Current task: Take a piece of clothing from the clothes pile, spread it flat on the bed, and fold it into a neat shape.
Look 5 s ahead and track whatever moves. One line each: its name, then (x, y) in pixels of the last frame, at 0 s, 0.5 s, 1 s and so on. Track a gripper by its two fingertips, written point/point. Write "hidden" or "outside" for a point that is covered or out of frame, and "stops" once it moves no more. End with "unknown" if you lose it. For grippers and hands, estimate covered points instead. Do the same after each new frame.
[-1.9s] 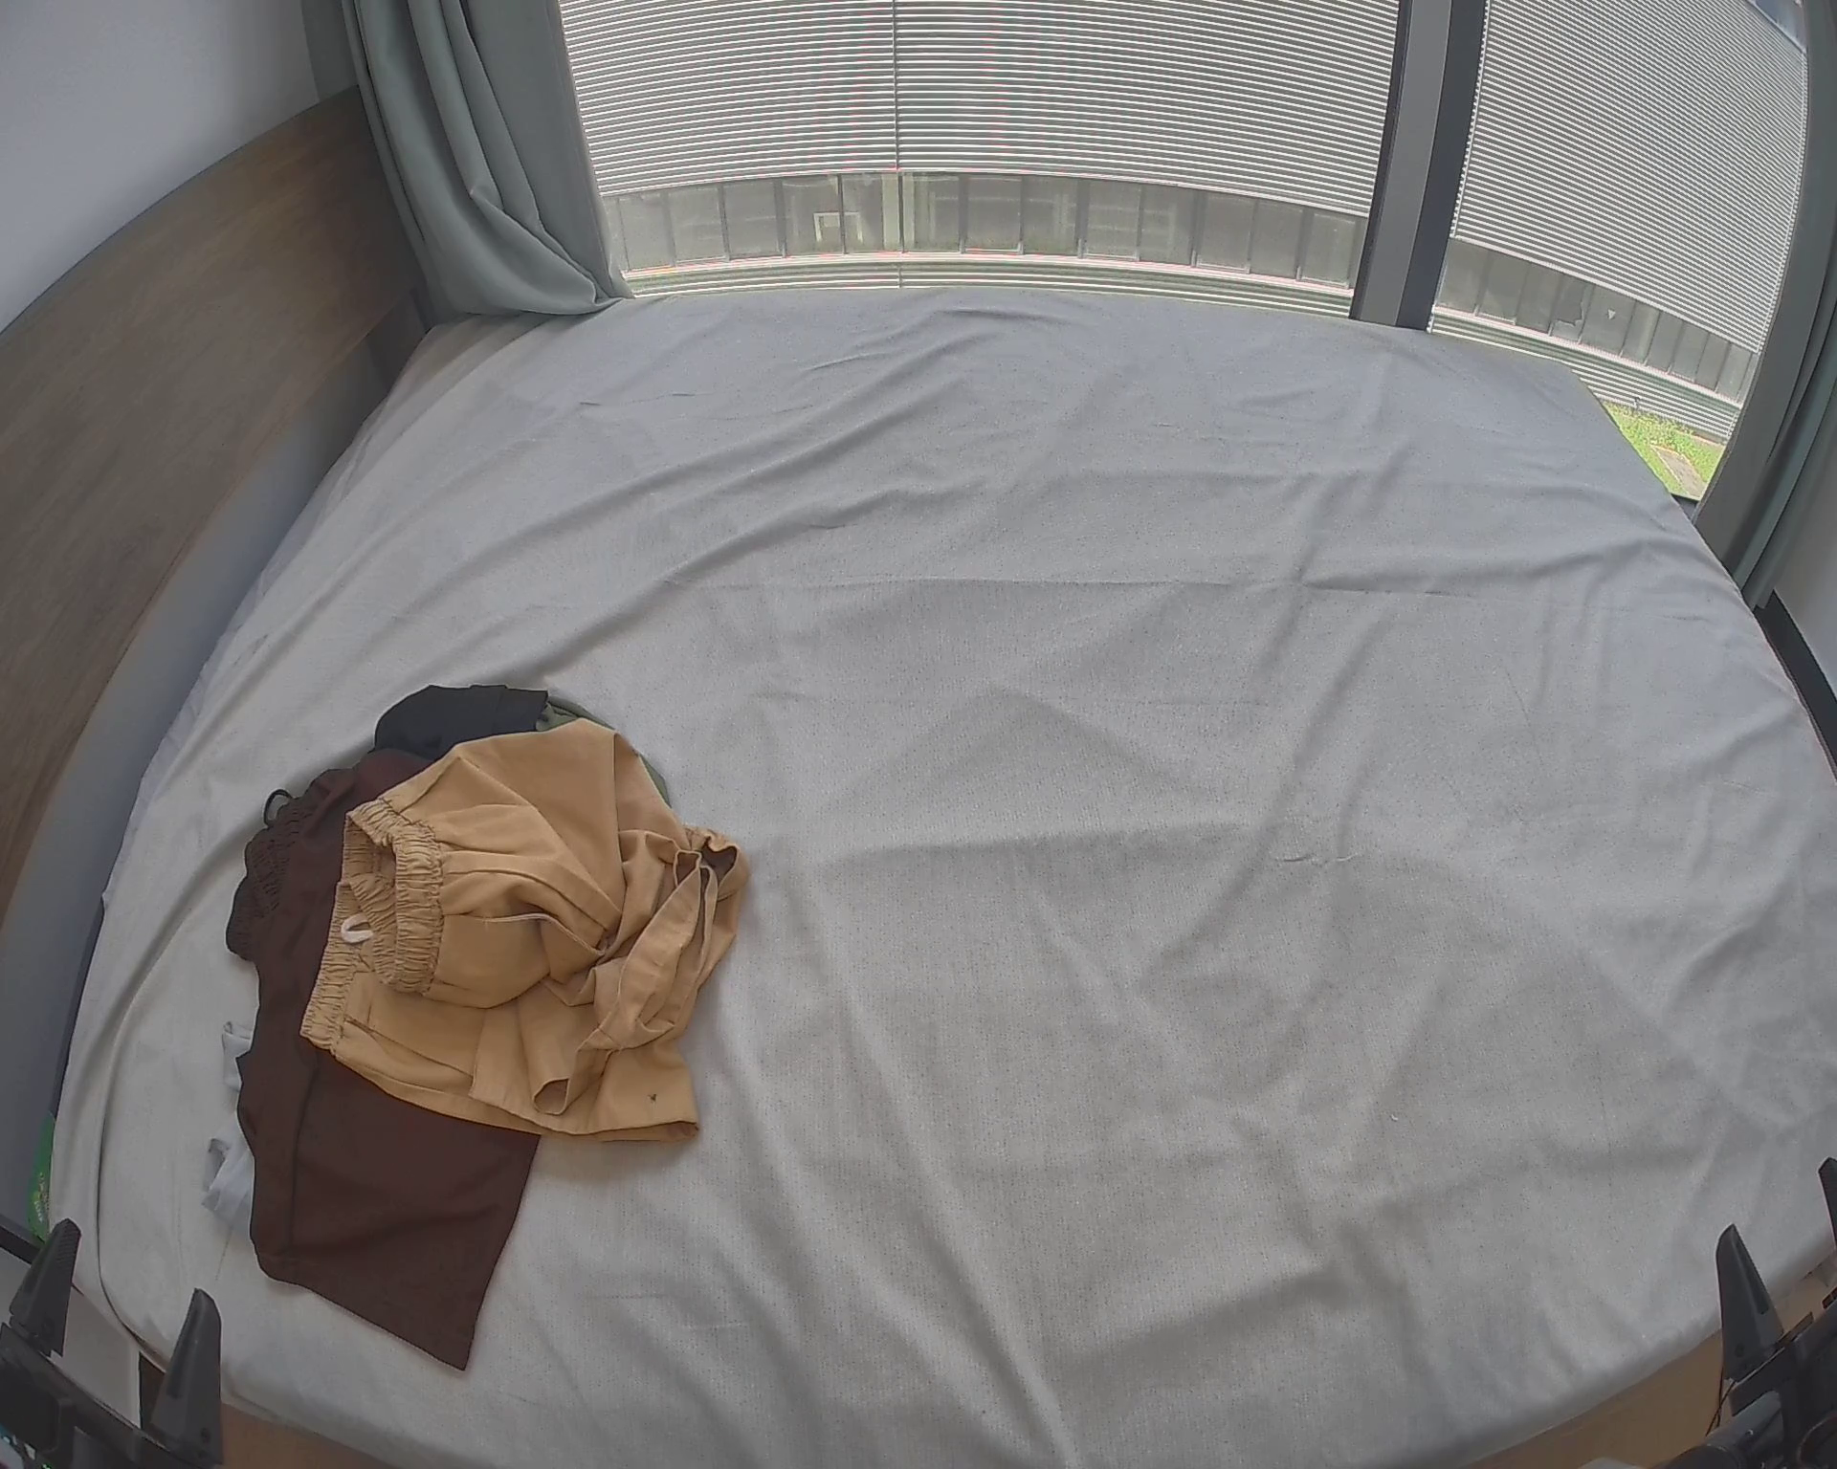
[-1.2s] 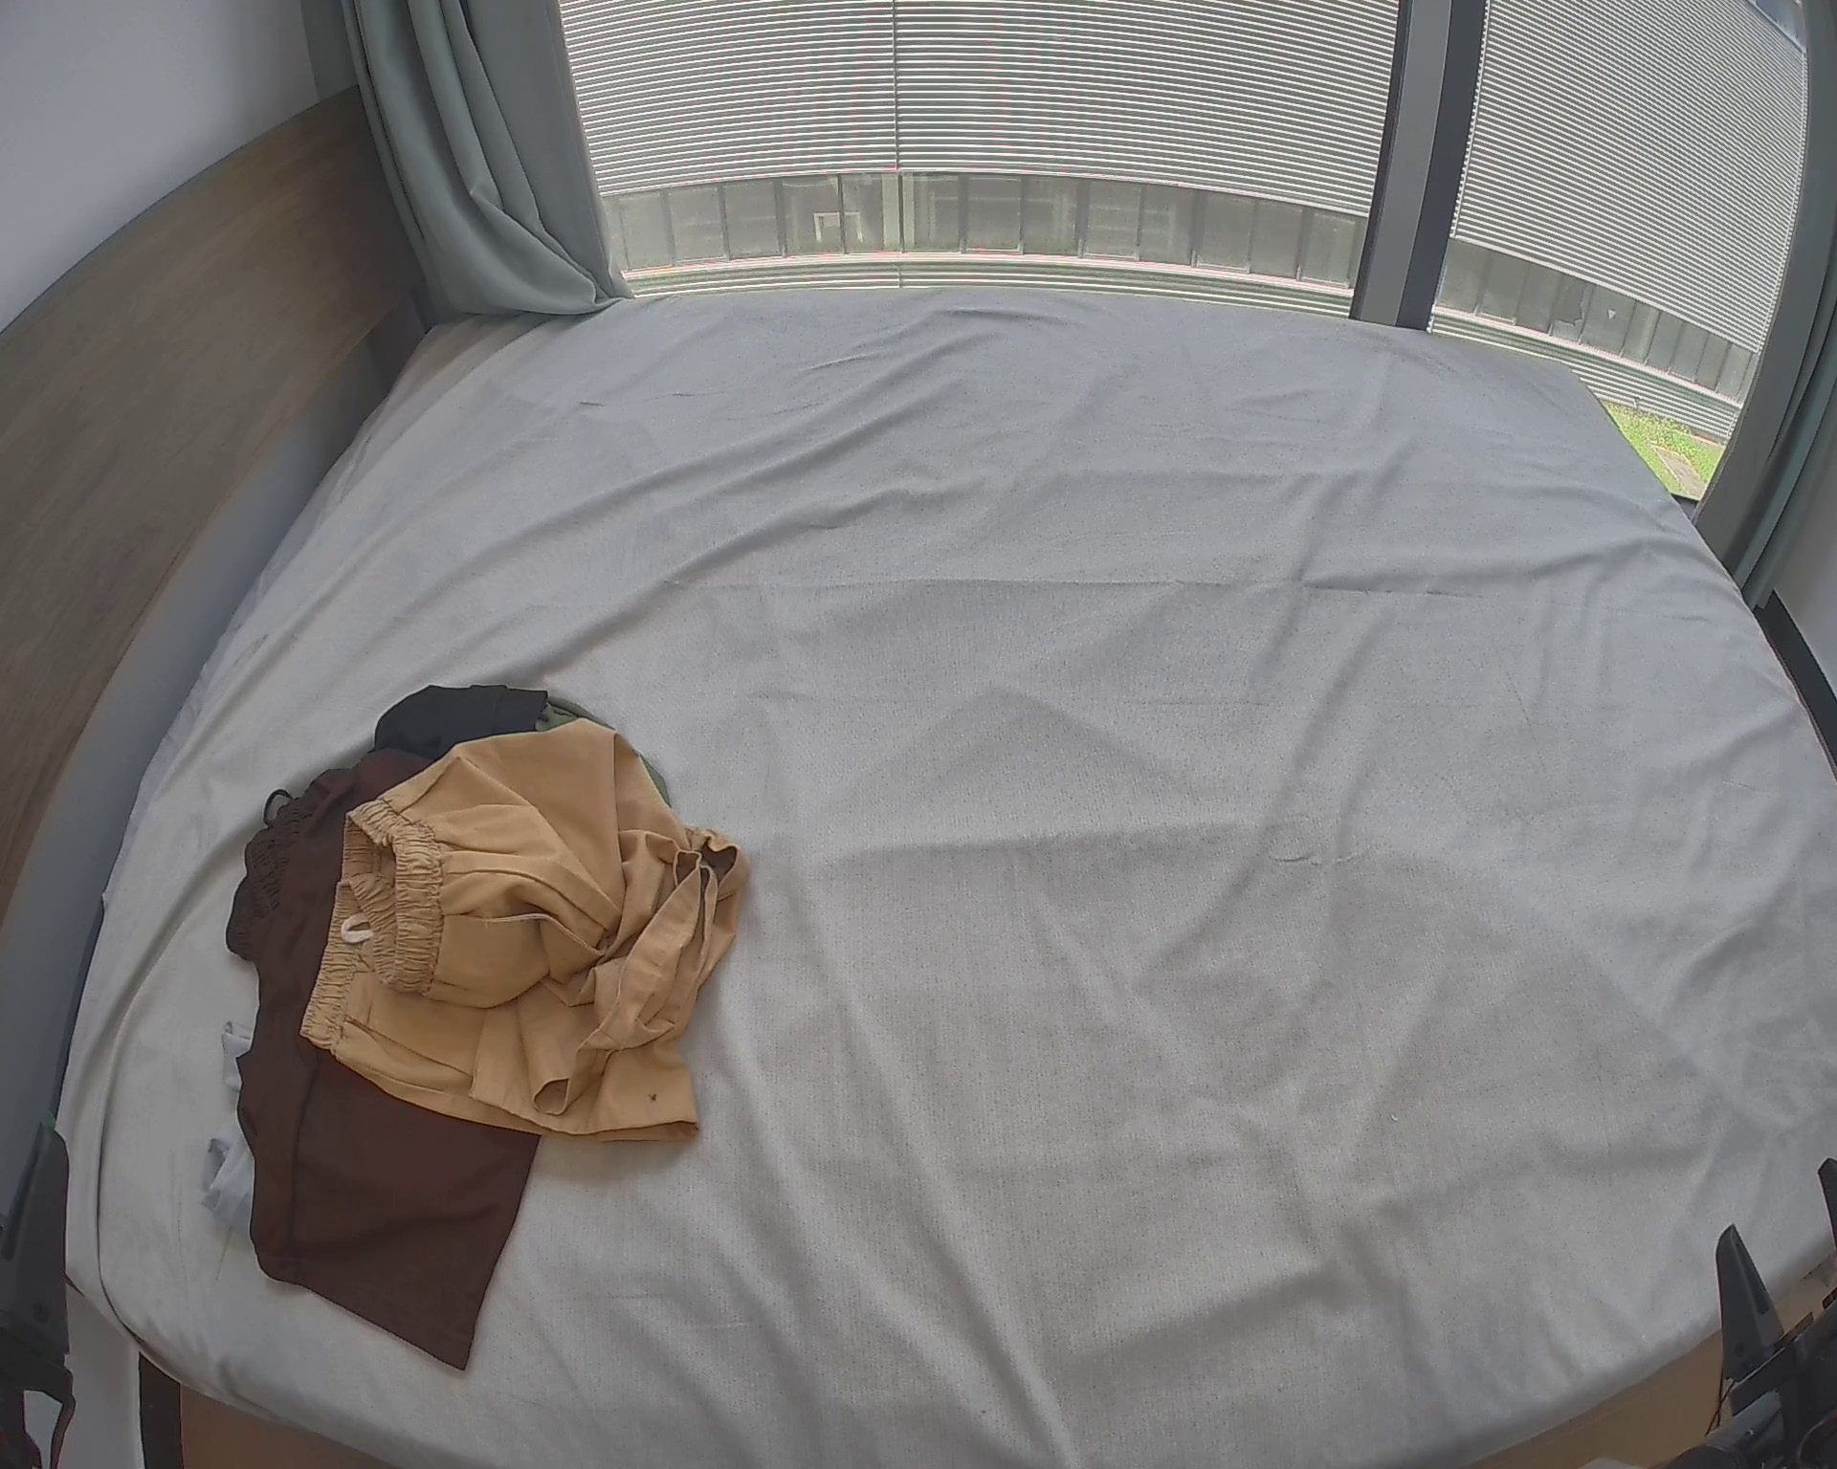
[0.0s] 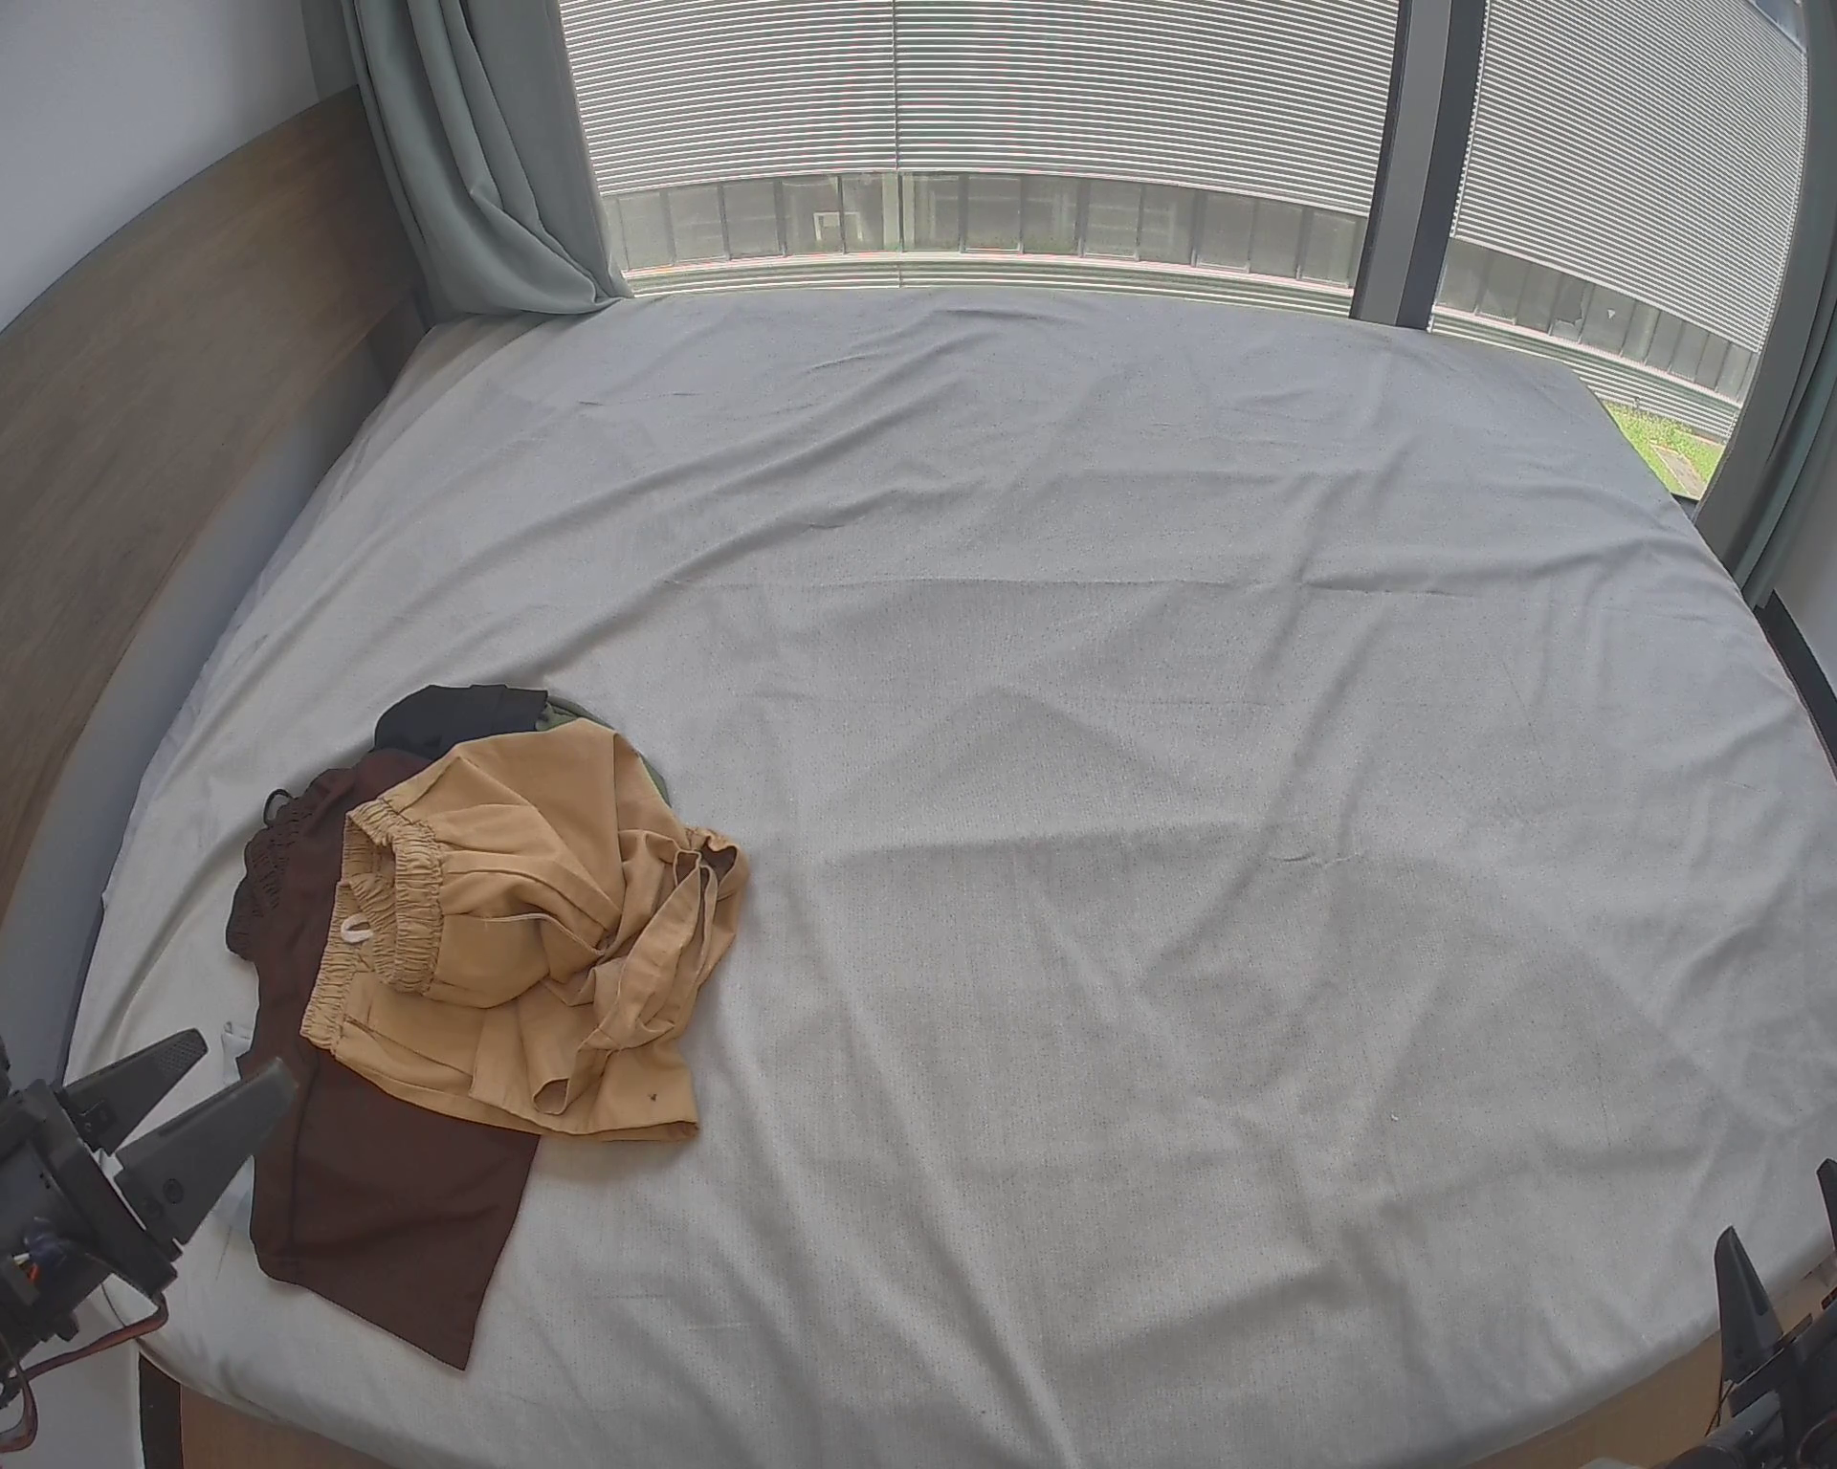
robot's left gripper: (199, 1041)/(279, 1076) (282, 977)/(363, 990) (335, 947)/(413, 946) (340, 915)/(410, 906) (365, 906)/(431, 891) (392, 887)/(457, 874) (437, 899)/(504, 891) (470, 907)/(508, 904) (485, 920)/(489, 920) (476, 928)/(480, 929) (471, 906)/(476, 906)

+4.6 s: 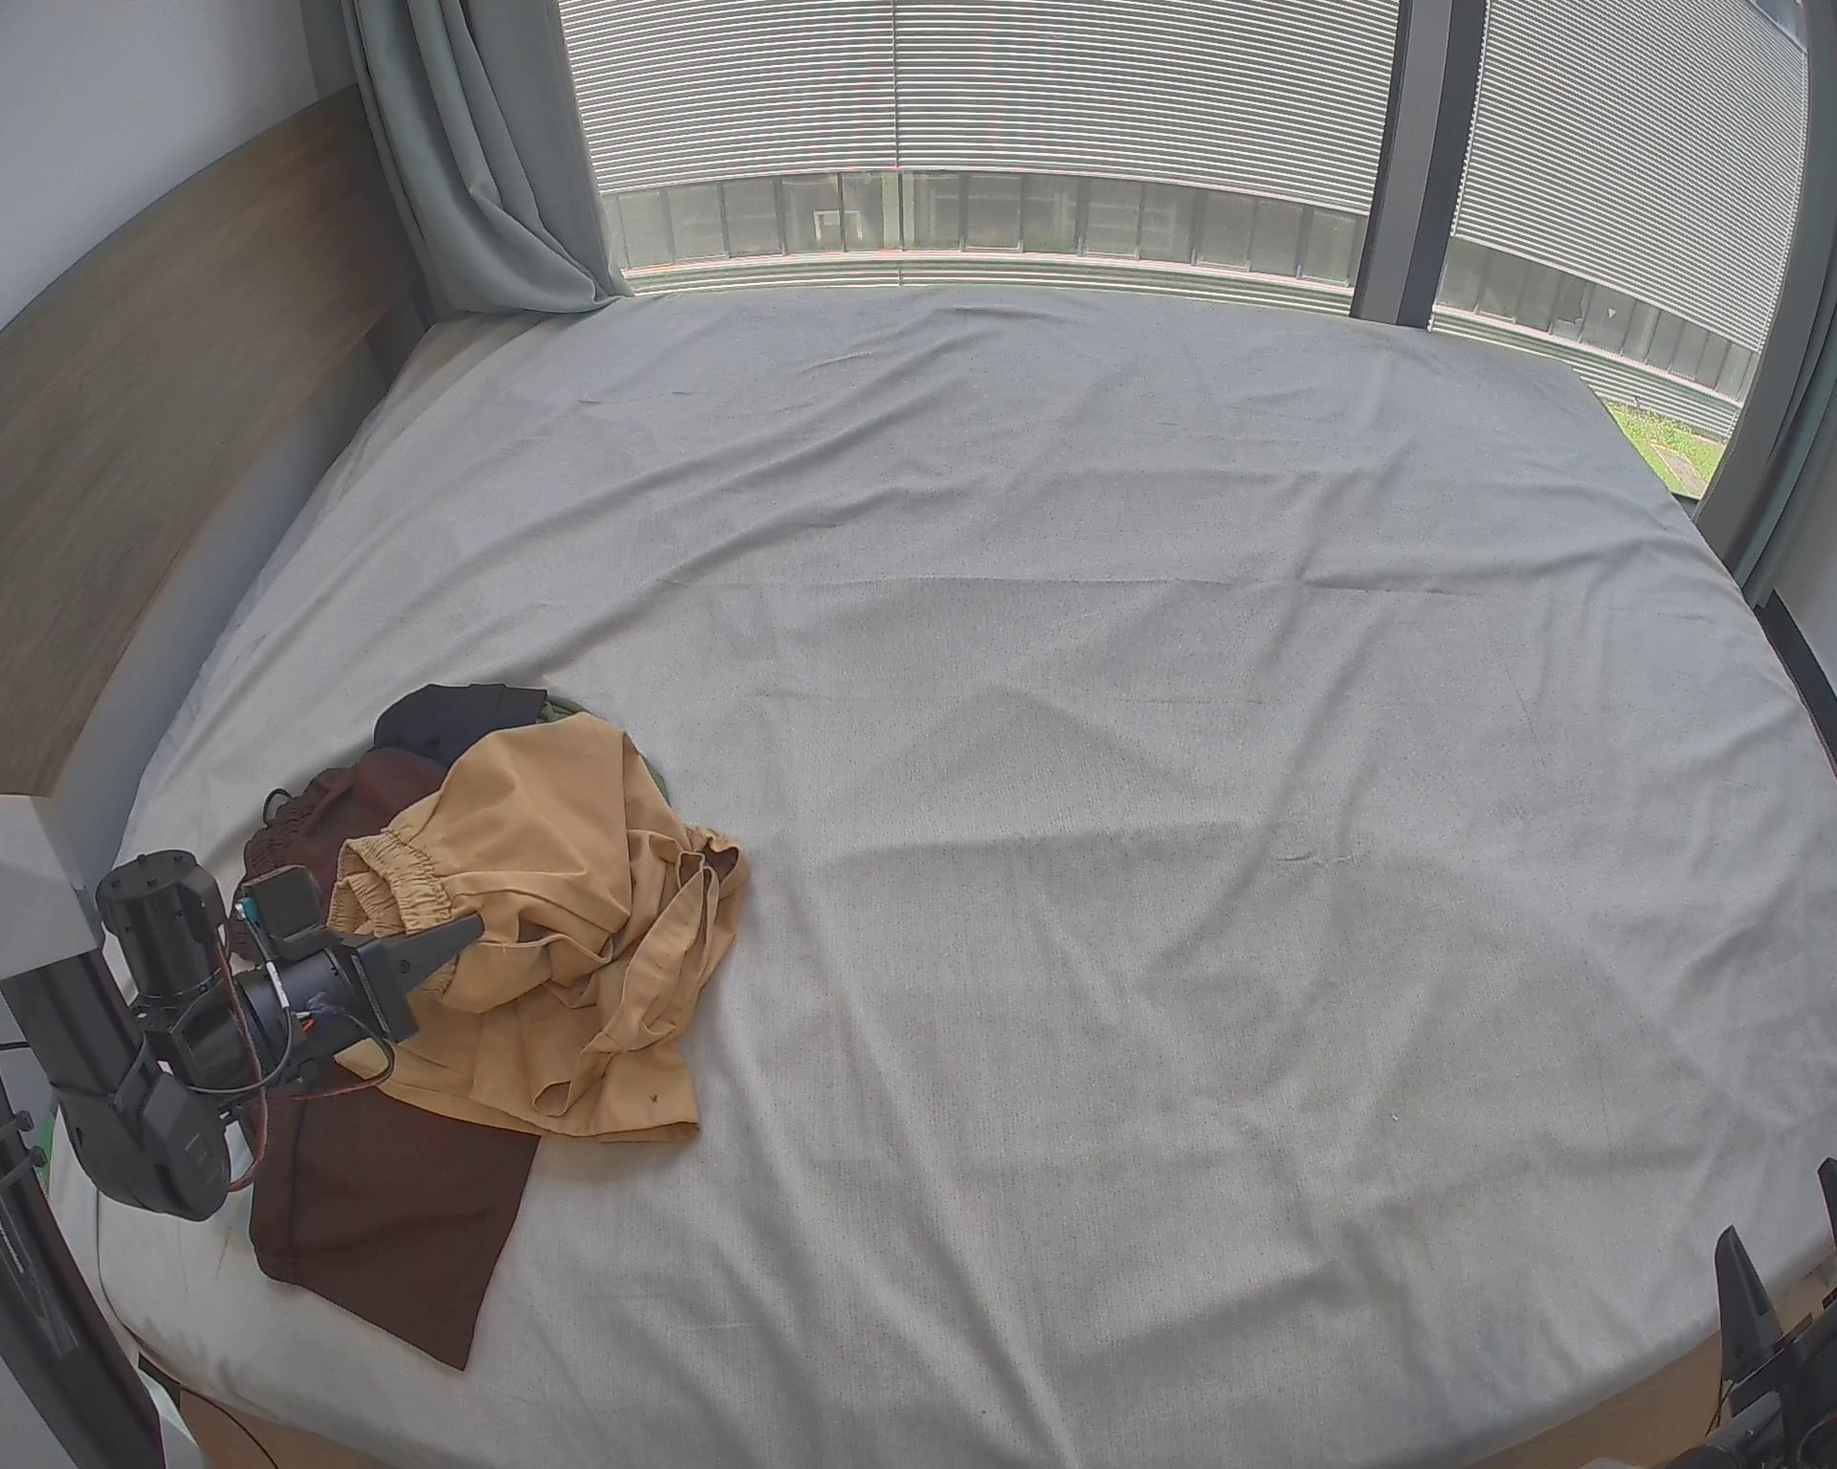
tan drawstring shorts: (534, 941) (534, 938) (537, 934) (536, 928) (532, 920) (531, 911) (533, 894) (565, 887) (618, 887) (684, 891) (801, 916)
robot's left gripper: (476, 926)/(480, 927) (469, 901)/(473, 901) (453, 900)/(457, 900) (437, 830)/(440, 826) (436, 772)/(438, 766) (430, 732)/(431, 725) (434, 663)/(435, 655) (483, 632)/(484, 624) (569, 615)/(570, 606) (675, 599)/(677, 588) (830, 608)/(833, 598)

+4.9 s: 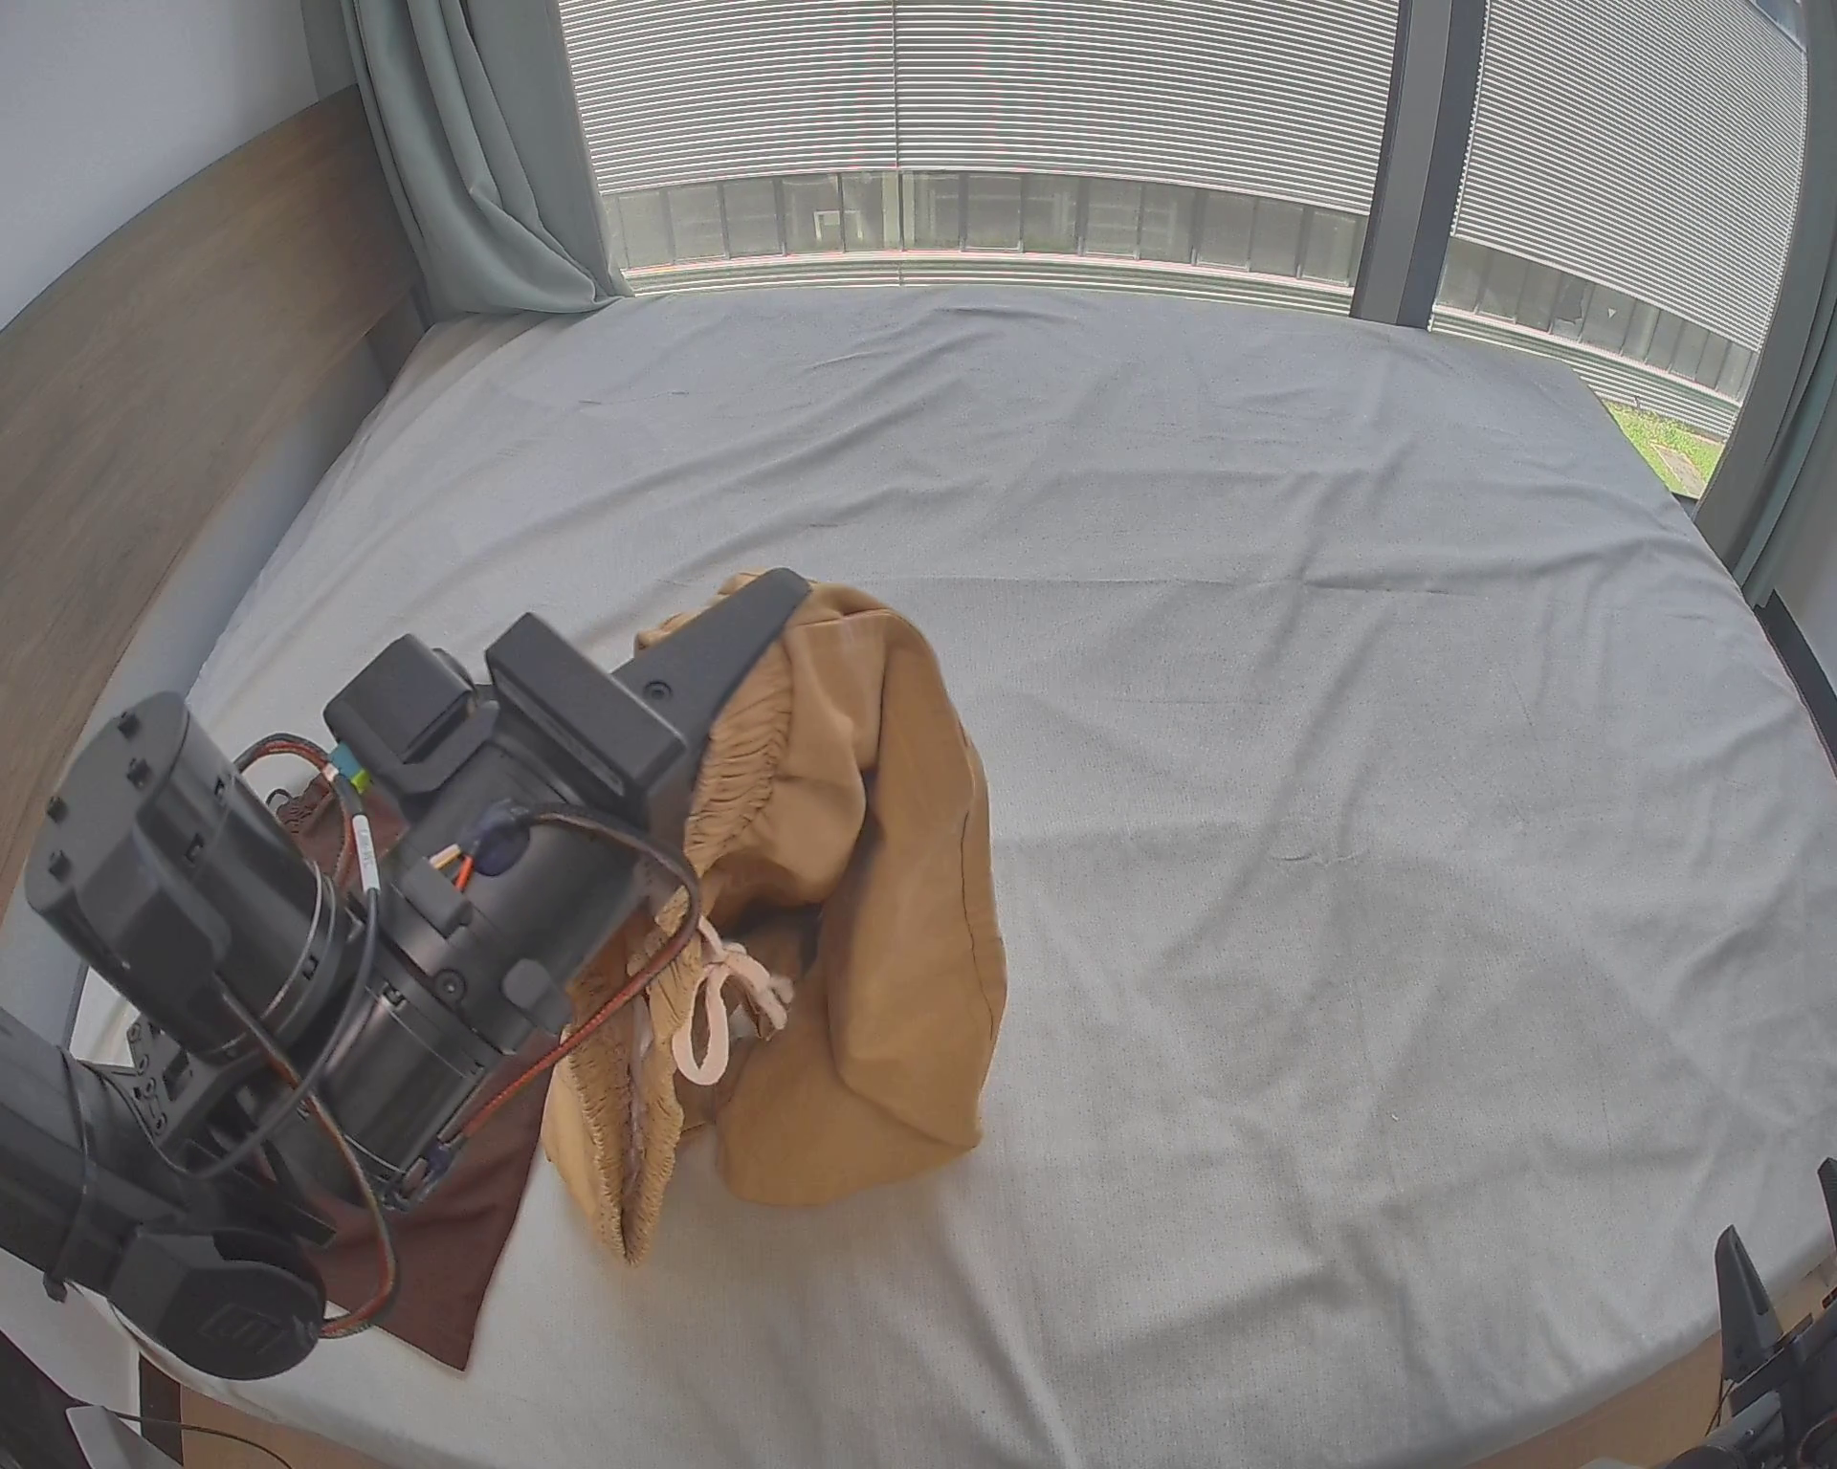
tan drawstring shorts: (778, 907) (893, 954) (1010, 980) (1144, 998) (1281, 949) (1178, 977) (1074, 1028) (1033, 1043) (1003, 1059) (971, 1077) (959, 1091)
robot's left gripper: (789, 602)/(792, 592) (1014, 667)/(1020, 657) (1226, 714)/(1234, 706) (1397, 754)/(1406, 746) (1535, 462)/(1543, 448) (1266, 572)/(1272, 560) (1020, 710)/(1025, 702) (901, 762)/(906, 755) (799, 854)/(803, 848) (683, 891)/(689, 889) (666, 908)/(672, 908)

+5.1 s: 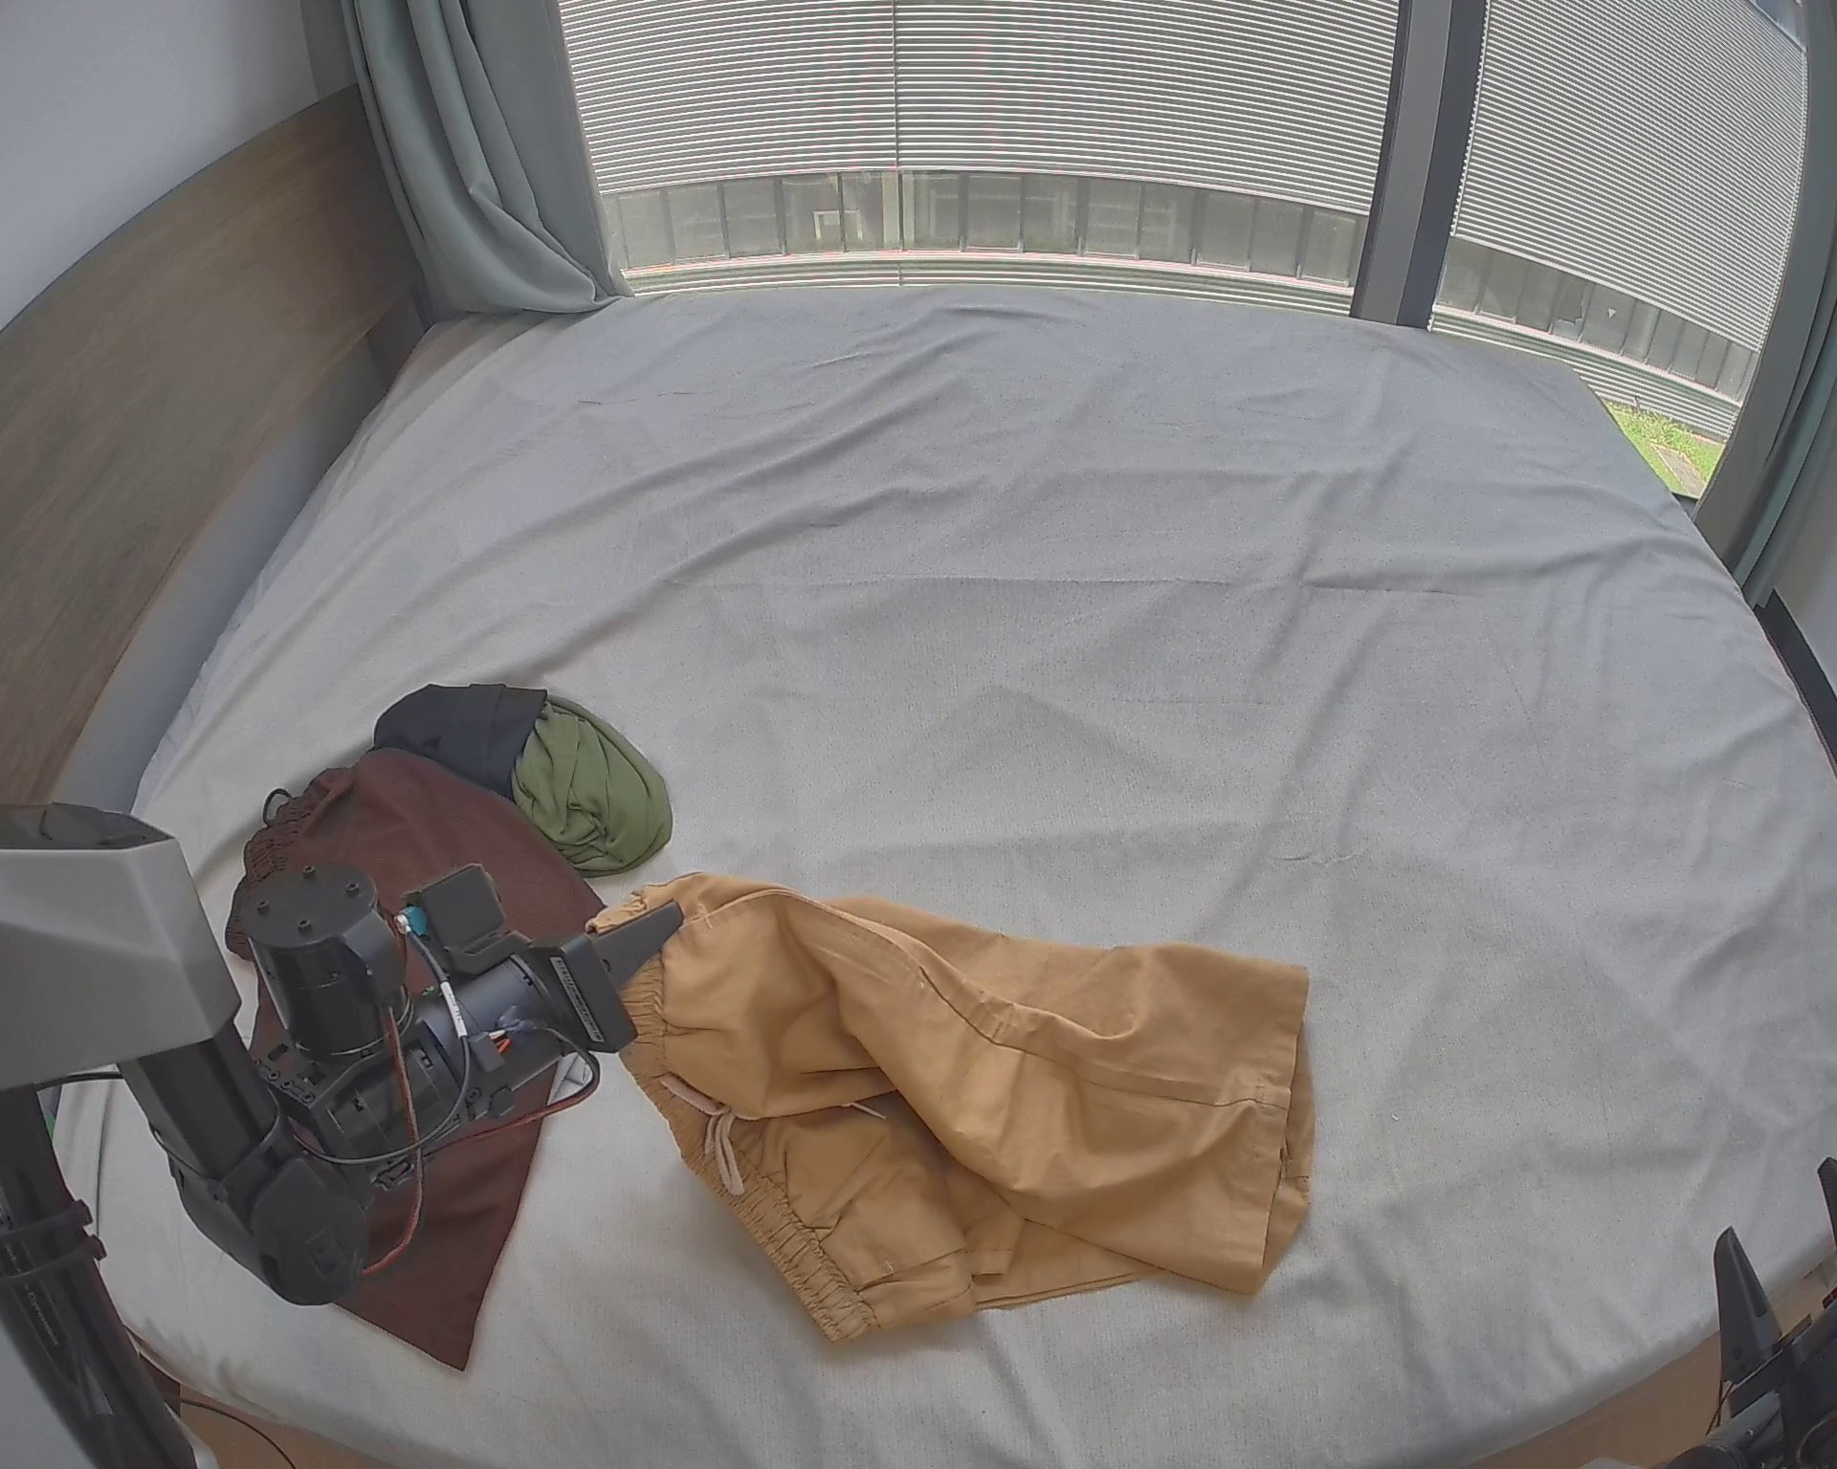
robot's left gripper: (670, 917)/(677, 917) (670, 914)/(676, 913) (663, 895)/(669, 894) (659, 886)/(666, 886) (660, 884)/(666, 883) (662, 883)/(668, 882) (649, 872)/(655, 872) (632, 859)/(638, 859) (628, 868)/(634, 867) (623, 880)/(629, 879) (619, 886)/(625, 885)
robot's right gripper: (1728, 1231)/(1825, 1163) (1729, 1230)/(1825, 1162) (1809, 1145)/outside (1703, 1128)/(1788, 1029) (1590, 1165)/(1671, 1059) (1498, 1088)/(1577, 998) (1423, 1037)/(1492, 998) (1330, 1007)/(1405, 981) (1286, 1069)/(1365, 1052) (1262, 1073)/(1338, 1055) (1228, 1094)/(1304, 1078)

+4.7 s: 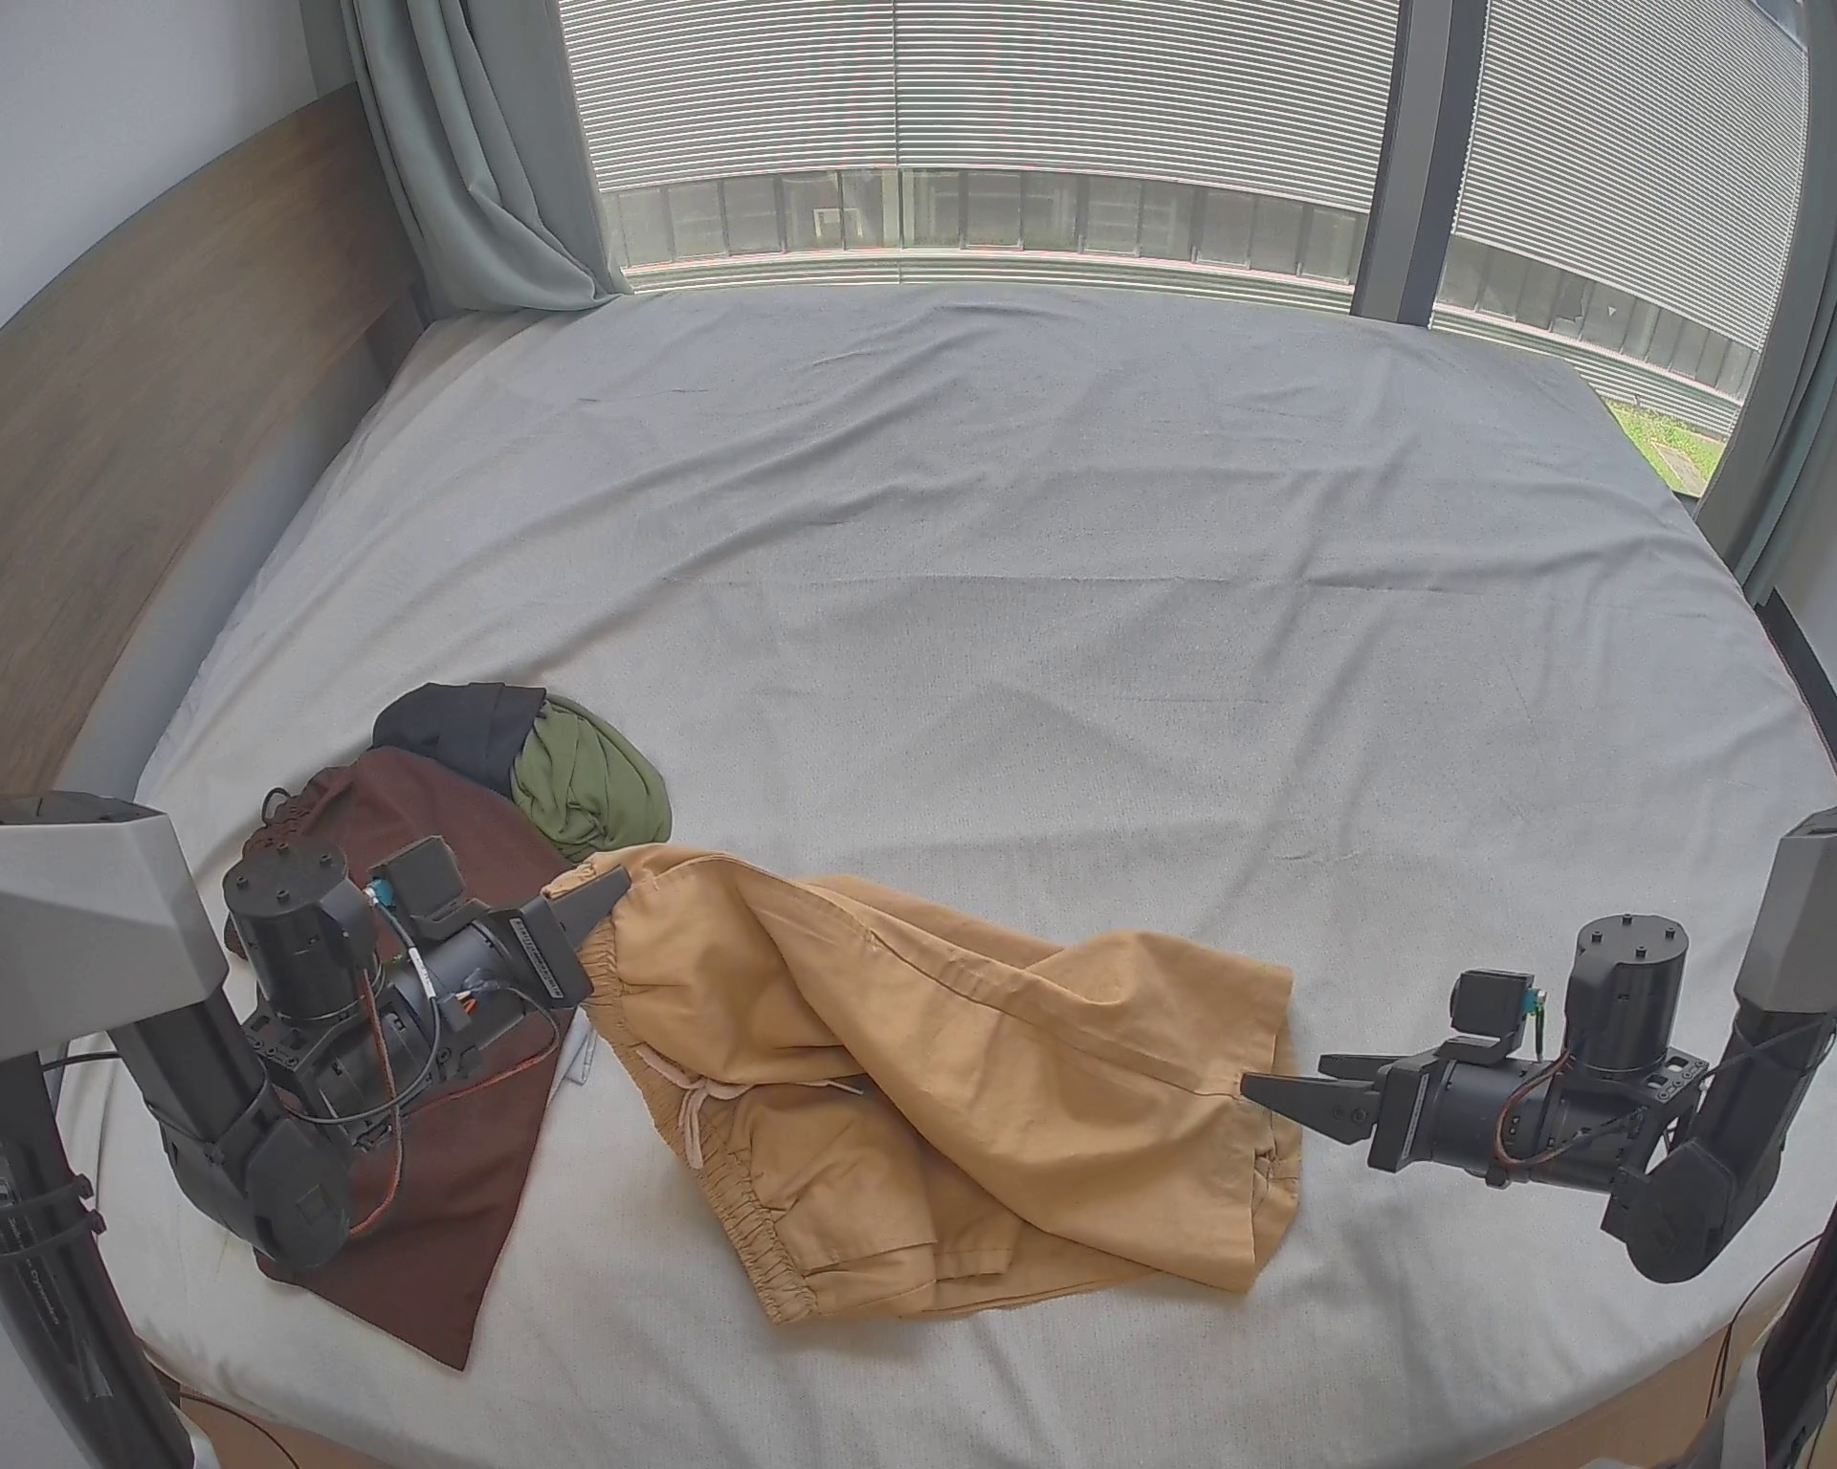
robot's right gripper: (1247, 1076)/(1323, 1057) (1219, 1109)/(1295, 1097) (1202, 1107)/(1276, 1105) (1188, 1100)/(1260, 1107) (1170, 1103)/(1237, 1117) (1158, 1083)/(1225, 1092) (1150, 1081)/(1216, 1089) (1139, 1084)/(1199, 1090) (1177, 1077)/(1181, 1078) (1203, 1024)/(1206, 1024) (1212, 995)/(1215, 995)

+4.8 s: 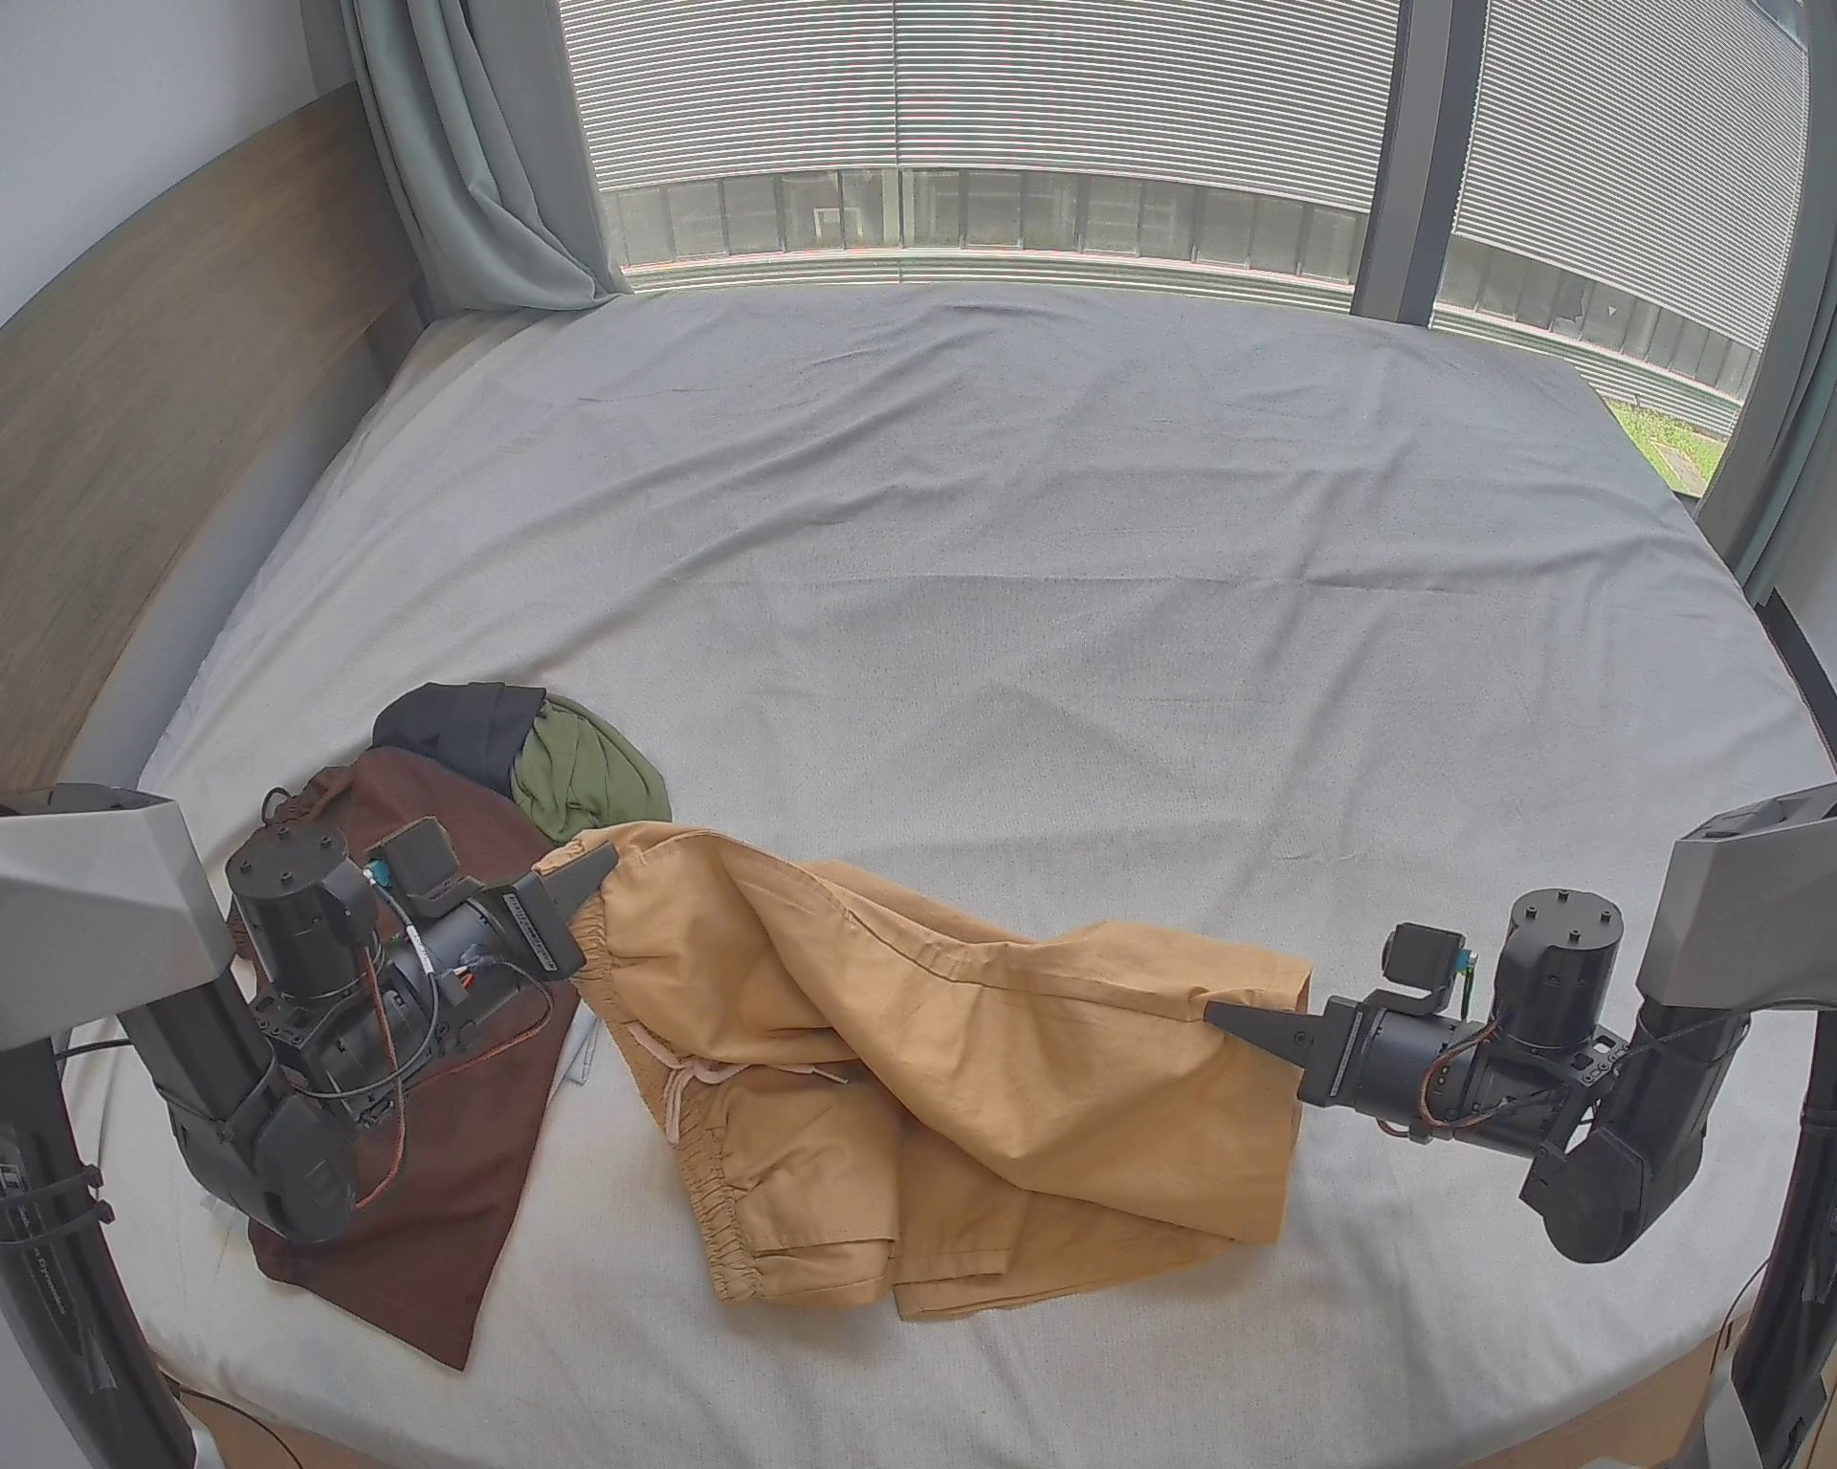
tan drawstring shorts: (916, 1064) (918, 1051) (920, 1038) (921, 1024) (920, 1010) (919, 996) (922, 981) (928, 967) (933, 955) stops
robot's left gripper: (607, 858)/(613, 857) (601, 824)/(607, 823) (597, 799)/(603, 798) (569, 783)/(575, 782) (553, 772)/(558, 771) (533, 752)/(538, 752) (533, 747)/(539, 746) (531, 746)/(536, 746) (531, 738)/(536, 737) stops
robot's right gripper: (1210, 1004)/(1212, 1005) (1216, 972)/(1219, 972) (1230, 918)/(1232, 919) (1245, 860)/(1247, 860) (1255, 811)/(1257, 812) (1263, 765)/(1266, 766) (1280, 723)/(1282, 724) (1294, 698)/(1296, 699) (1322, 675)/(1324, 676) (1340, 665)/(1343, 667) (1355, 660)/(1358, 661)

